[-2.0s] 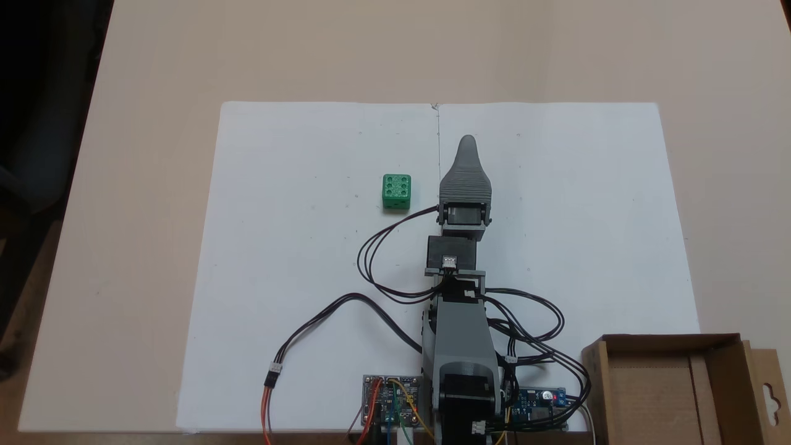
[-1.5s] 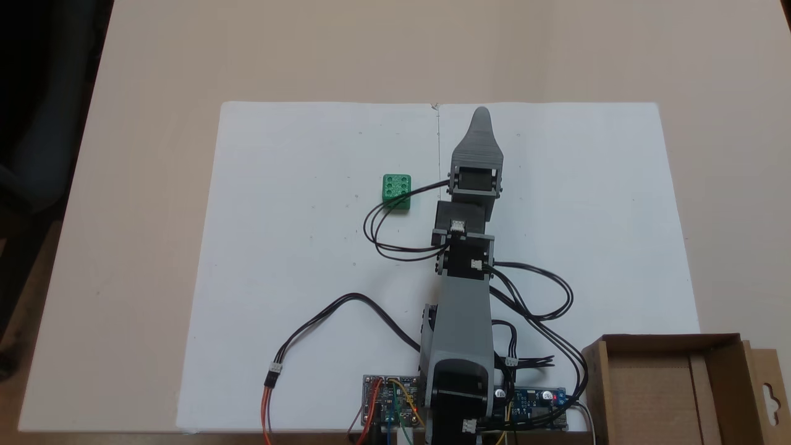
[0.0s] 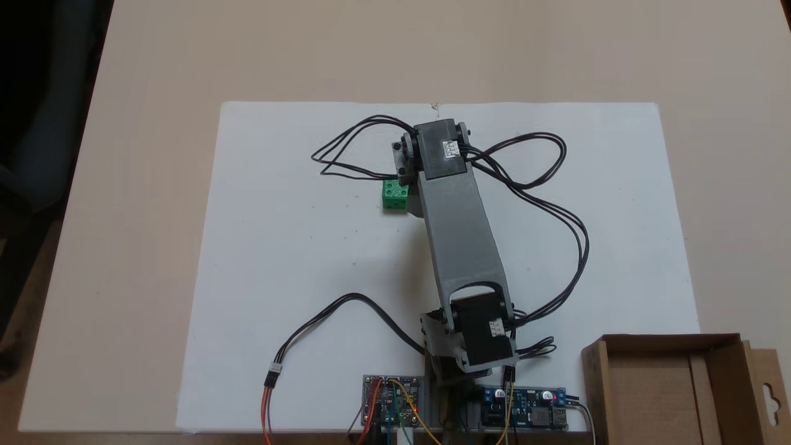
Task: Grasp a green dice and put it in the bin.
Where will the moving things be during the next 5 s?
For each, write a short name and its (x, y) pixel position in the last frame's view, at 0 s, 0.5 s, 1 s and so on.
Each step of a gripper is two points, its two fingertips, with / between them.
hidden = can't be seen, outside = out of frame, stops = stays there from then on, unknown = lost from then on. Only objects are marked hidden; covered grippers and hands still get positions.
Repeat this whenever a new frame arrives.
gripper: (397, 143)/(419, 181) (366, 141)/(393, 173) (363, 138)/(390, 170) (361, 134)/(389, 166) (365, 147)/(392, 178) (362, 154)/(389, 184) (365, 161)/(390, 188) (371, 173)/(388, 191) (377, 179)/(390, 193) (383, 150)/(396, 167) (449, 119)/(455, 141)

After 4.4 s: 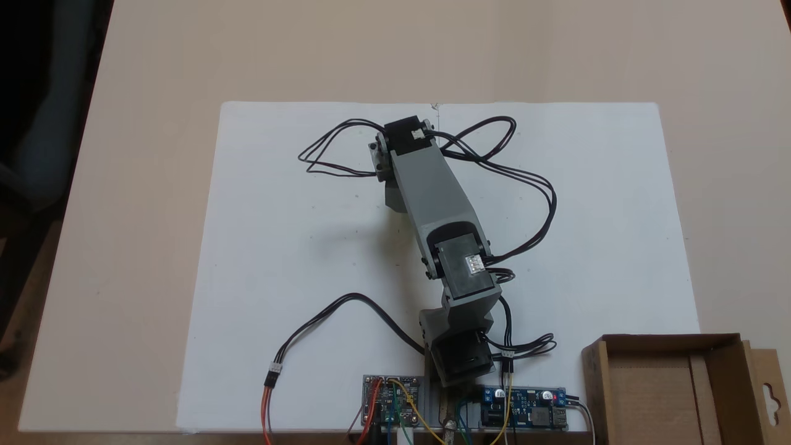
gripper: (381, 162)/(395, 178) (432, 120)/(441, 141) (576, 133)/(563, 154) (671, 226)/(645, 237) (702, 333)/(673, 330) (728, 391)/(698, 379) (783, 403)/(718, 380) outside outside/(788, 199) (634, 20)/(603, 68) (505, 69)/(492, 111)

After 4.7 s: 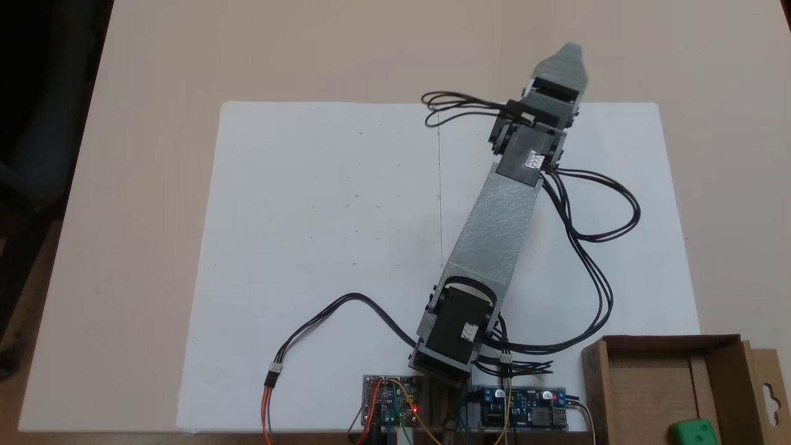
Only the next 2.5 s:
gripper: (570, 28)/(548, 76) (483, 80)/(473, 120) (463, 73)/(455, 103) (456, 119)/(449, 148) (458, 144)/(451, 165) (460, 142)/(452, 155)

